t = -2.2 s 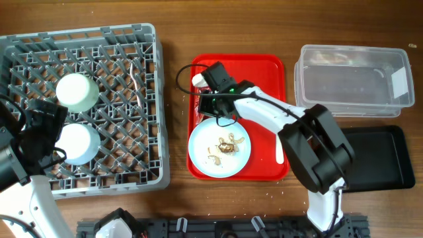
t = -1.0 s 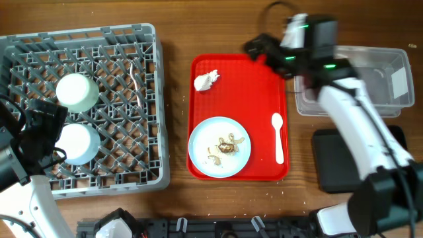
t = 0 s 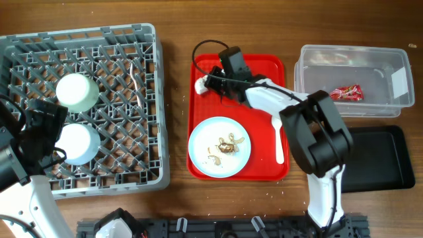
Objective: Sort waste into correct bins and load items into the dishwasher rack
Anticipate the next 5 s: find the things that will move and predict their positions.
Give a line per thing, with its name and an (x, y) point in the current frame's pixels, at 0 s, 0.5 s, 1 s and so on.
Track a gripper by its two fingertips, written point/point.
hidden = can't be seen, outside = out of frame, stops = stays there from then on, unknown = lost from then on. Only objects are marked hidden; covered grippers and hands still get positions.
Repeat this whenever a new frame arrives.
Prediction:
crumpled white napkin: (205, 83) hidden hidden (337, 88) (337, 88) (337, 88) (337, 88) (337, 88) (337, 88) hidden (337, 88)
white plastic spoon: (278, 138) (278, 138) (278, 138) (278, 138) (278, 138) (284, 137) (284, 137) (282, 138) (276, 133) (247, 102) (162, 87)
robot's right gripper: (210, 82)/(210, 82) (336, 52)/(336, 53) (321, 59)/(344, 81) (245, 131)/(276, 134) (264, 139)/(284, 142) (271, 133)/(287, 133) (276, 136)/(287, 136) (270, 134)/(281, 134) (278, 136)/(280, 136) (251, 89)/(253, 89) (147, 83)/(148, 83)

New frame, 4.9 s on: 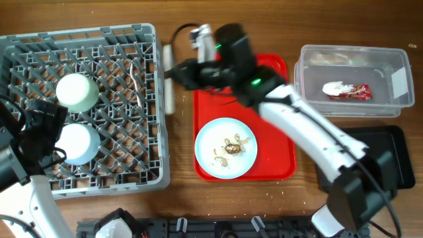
white plastic spoon: (169, 79) (134, 118) (132, 129) (139, 134) stops
light blue plate: (226, 148) (226, 148) (226, 148) (226, 148) (235, 144) (245, 139) (258, 129) (270, 126) (305, 115) (346, 129) (369, 139)
rice and food scraps: (229, 148) (229, 148) (229, 148) (229, 148) hidden hidden (266, 133) (280, 128) (309, 124) (349, 140) (372, 154)
robot's right gripper: (164, 76)/(165, 76) (121, 102)/(129, 103) (177, 87)/(204, 91) (200, 145)/(207, 143) (197, 165)/(202, 163) (206, 161)/(209, 160) (229, 136)/(229, 136) (236, 130)/(236, 130) (279, 103)/(279, 103) (360, 96)/(360, 96) (360, 107)/(360, 107)

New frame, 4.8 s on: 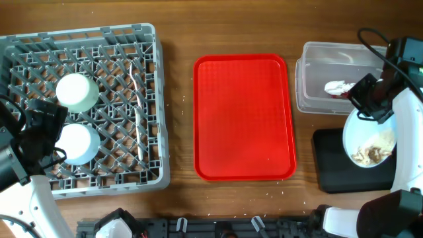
light blue plate: (370, 137) (367, 143) (368, 143) (368, 140) (368, 139) (369, 137) (355, 118) (273, 73) (188, 72) (141, 85) (140, 95)
rice and food scraps: (373, 149) (369, 160) (368, 163) (370, 167) (369, 167) (368, 167) (366, 164) stops
robot's right gripper: (358, 106)/(358, 106) (360, 114)/(361, 114) (372, 116)/(372, 116) (378, 114)/(378, 114) (376, 113)/(376, 113) (378, 112)/(378, 112) (367, 102)/(367, 102) (298, 74)/(298, 73) (150, 64)/(150, 64) (140, 65)/(154, 70) (252, 46)/(277, 55)

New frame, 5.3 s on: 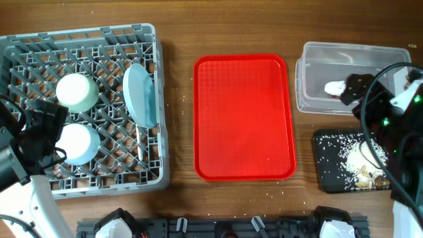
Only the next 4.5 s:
robot's left gripper: (49, 146)/(60, 108) (49, 146)/(60, 108) (49, 146)/(60, 108) (49, 146)/(60, 108) (49, 146)/(60, 108) (49, 146)/(60, 108) (53, 163)/(66, 125) (99, 146)/(122, 126) (105, 124)/(136, 120) (108, 127)/(141, 124)
robot's right gripper: (351, 78)/(380, 102) (368, 90)/(398, 116) (355, 138)/(388, 162) (306, 127)/(342, 120) (302, 121)/(334, 120) (303, 122)/(340, 119) stops

